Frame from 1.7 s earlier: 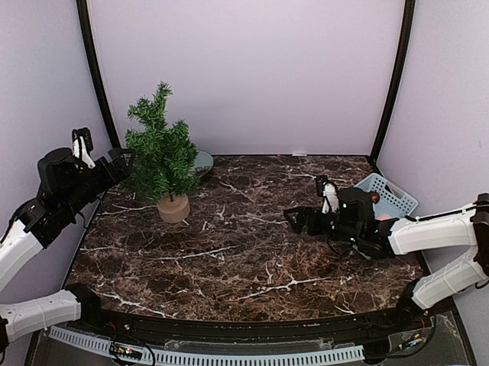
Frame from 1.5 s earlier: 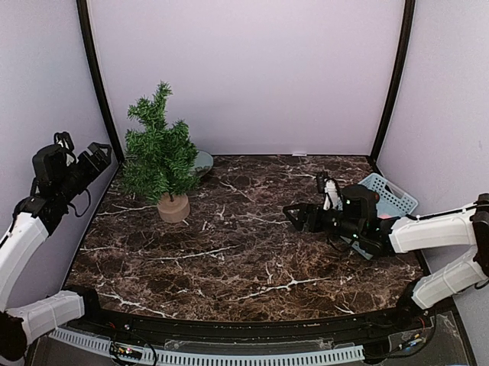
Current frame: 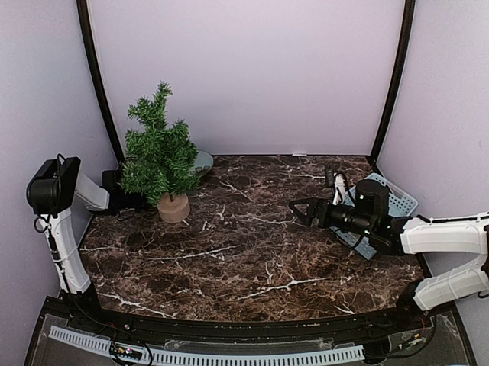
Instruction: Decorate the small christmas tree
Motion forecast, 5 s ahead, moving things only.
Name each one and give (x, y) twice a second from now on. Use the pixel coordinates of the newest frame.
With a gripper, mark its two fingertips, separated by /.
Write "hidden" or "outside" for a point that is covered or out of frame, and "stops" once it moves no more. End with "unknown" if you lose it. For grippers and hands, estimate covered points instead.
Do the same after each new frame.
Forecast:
small green christmas tree: (160, 157) (177, 167) (198, 178) (222, 194) (241, 207) (241, 207) (242, 207) (251, 196) (253, 190) stops
robot's left gripper: (160, 198)/(164, 190) (183, 204)/(187, 199) (207, 212)/(211, 209) (232, 229)/(236, 227) (232, 237)/(239, 233) (209, 249)/(217, 246) (223, 262)/(229, 260) (234, 251)/(239, 249) (228, 239)/(236, 235) (194, 218)/(208, 209) (187, 214)/(203, 206)
robot's right gripper: (291, 204)/(309, 203) (291, 205)/(309, 203) (290, 206)/(309, 205) (288, 210)/(307, 208) (290, 218)/(307, 216) (285, 241)/(299, 237) (267, 259)/(280, 256) (260, 250)/(272, 248) (264, 234)/(278, 233) (308, 203)/(323, 204) (359, 193)/(373, 198)

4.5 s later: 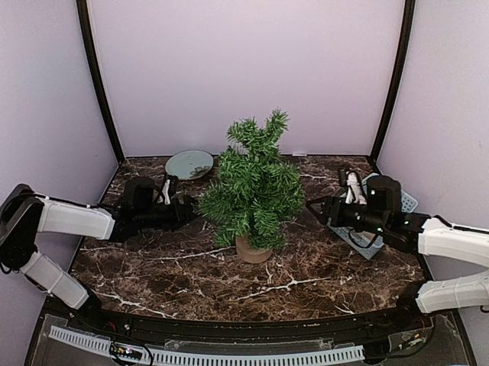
wire string lights with white battery box: hidden (371, 210) (371, 210) (371, 210) (374, 207) (386, 184) (380, 138) (377, 114) (376, 114) (375, 120) (376, 133)
white cotton ornament: hidden (364, 204) (364, 204) (364, 204) (364, 204) (370, 209) stops
robot's left gripper: (194, 218)/(208, 209) (187, 214)/(203, 206) (185, 215)/(202, 207) (184, 210)/(202, 203) (182, 209)/(200, 202) (179, 197)/(198, 191) (176, 186)/(195, 182) (172, 164)/(190, 162) (169, 143)/(183, 147) (195, 139)/(205, 156) (215, 151)/(223, 174)
robot's right gripper: (308, 203)/(323, 204) (359, 193)/(373, 198) (384, 194)/(396, 199) (385, 196)/(395, 201) (386, 192)/(386, 192) (398, 148)/(399, 148) (401, 105)/(401, 105) (396, 71)/(396, 71) (389, 64)/(389, 64) (391, 70)/(391, 70) (390, 86)/(390, 86)

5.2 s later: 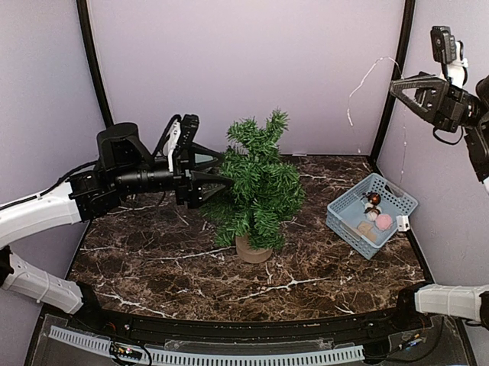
wire string lights with white battery box: (376, 137) (371, 137) (366, 137) (363, 133) (358, 132) (349, 130) (344, 135) (340, 140) (328, 128) (316, 127) (303, 122)
robot's left gripper: (225, 159)/(233, 184) (247, 170)/(253, 201) (254, 160)/(263, 192) (260, 165)/(265, 184) (260, 167)/(266, 187) (263, 165)/(269, 189) (267, 168)/(274, 190) (272, 177)/(274, 185) (270, 179)/(270, 179) (238, 148)/(238, 149) (233, 154)/(233, 154)
robot's right gripper: (391, 87)/(391, 87) (397, 86)/(397, 86) (388, 89)/(387, 88) (383, 88)/(382, 88) (377, 86)/(376, 86) (372, 84)/(371, 84) (368, 86)/(367, 85) (354, 90)/(353, 90) (351, 89)/(350, 89) (333, 95)/(333, 95) (324, 96)/(324, 95)

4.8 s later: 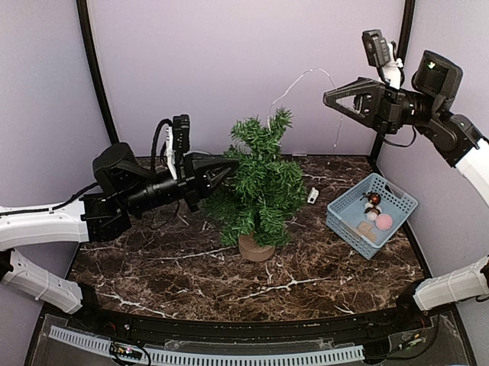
wire string lights with white battery box: (306, 125) (297, 116) (292, 122) (296, 128) (302, 133) (298, 131) (297, 131) (298, 131) (303, 131) (307, 127) (305, 117)
robot's left gripper: (237, 161)/(237, 161) (222, 132)/(222, 133) (222, 142)/(223, 143) (197, 138)/(208, 145) (201, 168)/(207, 180) (228, 145)/(233, 161) (252, 164)/(255, 176) (257, 166)/(257, 167) (244, 141)/(244, 142) (220, 125)/(220, 125) (205, 113)/(205, 114)
robot's right gripper: (325, 99)/(325, 99) (325, 82)/(324, 82) (319, 88)/(319, 88) (318, 92)/(318, 92) (314, 96)/(314, 95) (311, 97)/(311, 97) (311, 98)/(311, 98) (311, 99)/(312, 98) (326, 93)/(327, 93) (335, 91)/(335, 91) (350, 76)/(351, 76)

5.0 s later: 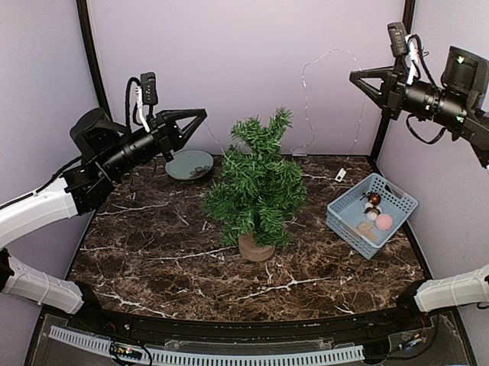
wire string lights with white battery box: (305, 116) (304, 114) (309, 114) (310, 93) (306, 73) (308, 81) (310, 91) (302, 63) (299, 83) (307, 101) (317, 124)
robot's left gripper: (204, 113)/(204, 113) (200, 107)/(200, 107) (207, 105)/(207, 105) (209, 53)/(209, 53) (198, 38)/(198, 38) (193, 44)/(192, 44) (189, 48)/(189, 49) (185, 6)/(185, 6) (206, 65)/(206, 65) (203, 85)/(204, 85) (213, 112)/(213, 112)
robot's right gripper: (351, 76)/(352, 76) (364, 74)/(364, 74) (357, 77)/(357, 77) (368, 45)/(368, 45) (362, 22)/(362, 22) (360, 26)/(360, 25) (357, 34)/(357, 34) outside (346, 45)/(347, 45) (366, 64)/(366, 64) (368, 88)/(369, 88)

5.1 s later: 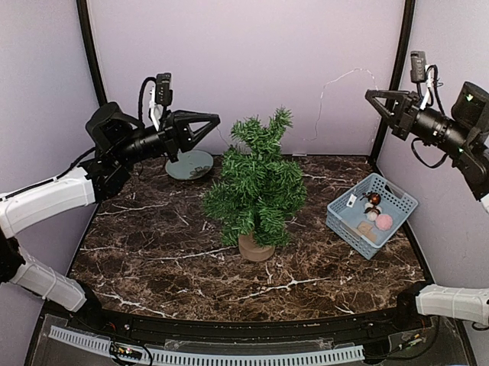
wire string lights with white battery box: (319, 129) (324, 152) (302, 191) (293, 179) (281, 163) (281, 133) (280, 122) (304, 106) (296, 102) (309, 118) (259, 179)
robot's left gripper: (218, 119)/(218, 119) (243, 156)/(243, 156) (252, 171)/(252, 172) (247, 173)/(247, 174) stops
robot's right gripper: (367, 94)/(367, 94) (356, 133)/(356, 133) (315, 177)/(315, 177) (288, 170)/(288, 170) (297, 117)/(297, 117) (288, 88)/(288, 87) (279, 65)/(280, 64) (327, 46)/(327, 45) (318, 44)/(319, 44) (326, 54)/(326, 54) (271, 135)/(271, 134)

